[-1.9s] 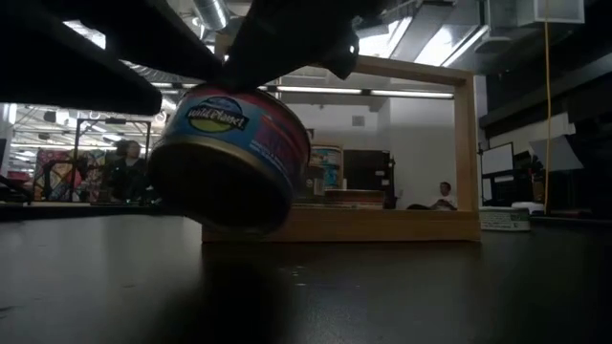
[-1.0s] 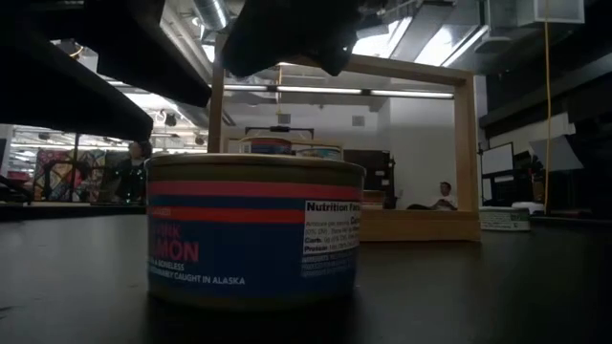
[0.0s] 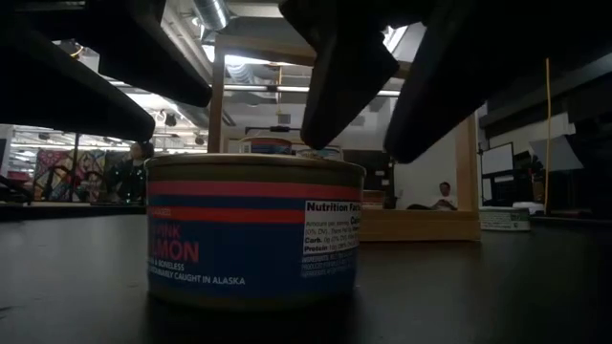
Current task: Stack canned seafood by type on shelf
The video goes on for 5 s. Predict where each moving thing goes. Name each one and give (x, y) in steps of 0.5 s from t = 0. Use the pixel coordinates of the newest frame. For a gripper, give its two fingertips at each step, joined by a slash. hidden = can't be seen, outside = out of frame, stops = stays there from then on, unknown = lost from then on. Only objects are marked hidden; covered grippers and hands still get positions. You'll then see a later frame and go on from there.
blue and pink salmon can: (254, 230) (267, 224) (250, 226) (222, 226) (262, 219) (238, 200) (212, 178) (209, 177) (195, 172) (192, 173) (201, 171)
left gripper: (151, 129)/(208, 97) (151, 129)/(208, 97) (151, 129)/(208, 97) (151, 129)/(209, 95) (139, 107)/(208, 75) (113, 72)/(199, 47) (106, 93)/(190, 58) (121, 140)/(187, 95) (118, 146)/(182, 100) (120, 141)/(180, 103) (143, 150)/(186, 106)
right gripper: (398, 160)/(314, 146) (400, 203)/(352, 179) (373, 201)/(332, 179) (346, 199)/(314, 179) (314, 184)/(302, 175) (268, 150)/(266, 148) (222, 113)/(228, 115) (216, 111)/(223, 113) (191, 89)/(201, 96) stops

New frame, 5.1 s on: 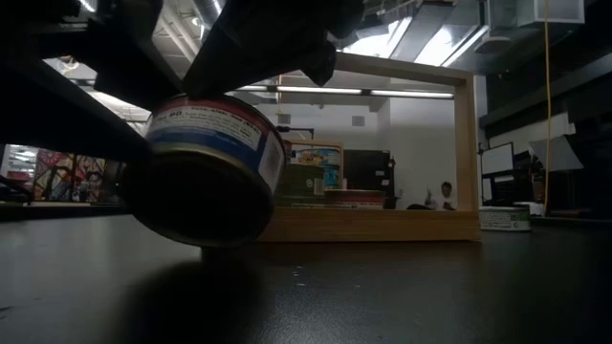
blue and pink salmon can: (204, 171) (200, 173) (199, 172) (194, 173) (171, 174) (159, 172) hidden hidden (358, 29) (350, 64) (338, 117)
left gripper: (149, 153)/(187, 107) (146, 162)/(184, 112) (147, 162)/(183, 113) (138, 160)/(177, 112) (144, 159)/(179, 114) (150, 148)/(183, 109) outside outside (366, 26)/(374, 19) (357, 62)/(364, 54) (343, 115)/(348, 107)
right gripper: (193, 94)/(203, 99) (193, 94)/(203, 99) (192, 93)/(202, 99) (187, 91)/(197, 97) (173, 79)/(185, 81) (177, 61)/(190, 60) outside outside (435, 21)/(441, 19) (427, 62)/(430, 59) (416, 124)/(414, 119)

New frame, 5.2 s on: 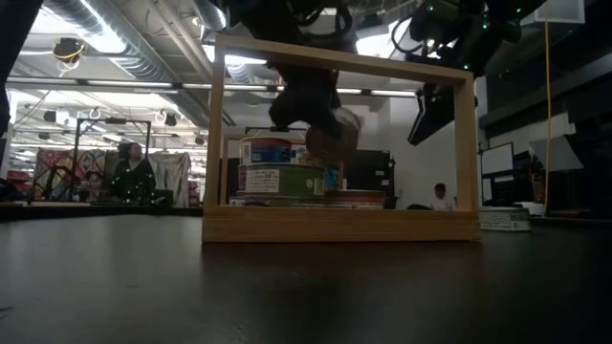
blue and pink salmon can: (334, 135) (334, 159) (331, 166) (331, 169) (330, 173) (326, 179) stops
left gripper: (338, 133)/(343, 124) (335, 161)/(342, 146) (331, 168)/(341, 151) (333, 174)/(342, 151) (336, 178)/(343, 151) (342, 165)/(348, 142) (347, 118)/(350, 98) (345, 88)/(347, 67) (325, 58)/(323, 45) (311, 35)/(308, 28) (310, 23)/(305, 18)
right gripper: (412, 144)/(409, 139) (408, 163)/(404, 158) (406, 167)/(403, 161) (406, 167)/(402, 161) (405, 167)/(402, 161) (409, 167)/(405, 161) (428, 166)/(422, 161) (446, 140)/(439, 137) (469, 109)/(463, 105) (492, 109)/(485, 109) (504, 130)/(495, 134)

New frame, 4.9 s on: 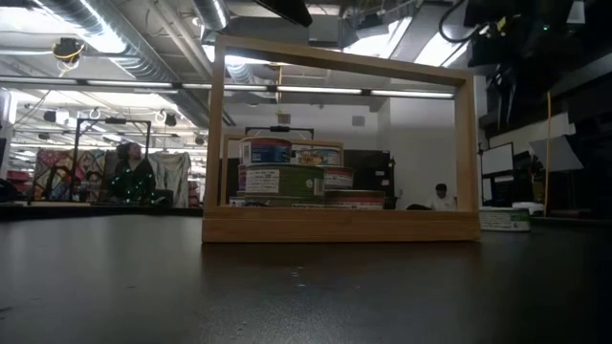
green and white can: (503, 219) (503, 219) (503, 219) (516, 221) (529, 223) (553, 226) (583, 230) (600, 233) (610, 236) stops
left gripper: (309, 24)/(306, 18) (315, 18)/(300, 18) (315, 18)/(300, 18) (309, 14)/(297, 13) (303, 10)/(295, 9) outside outside outside outside outside outside
right gripper: (508, 122)/(498, 128) (491, 160)/(481, 157) (480, 195)/(471, 191) (495, 201)/(483, 198) (510, 208)/(495, 205) (536, 211)/(519, 209) (569, 212)/(552, 210) (585, 212)/(564, 210) (605, 204)/(588, 202) outside outside

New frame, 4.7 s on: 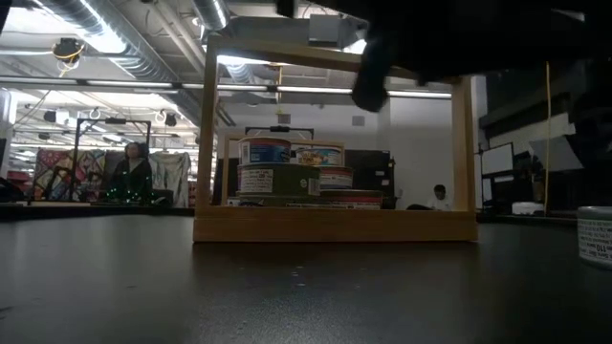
green and white can: (610, 237) (610, 237) (610, 237) (610, 237) (610, 237) (610, 237) (610, 235) (610, 225) (610, 215) (610, 209) hidden

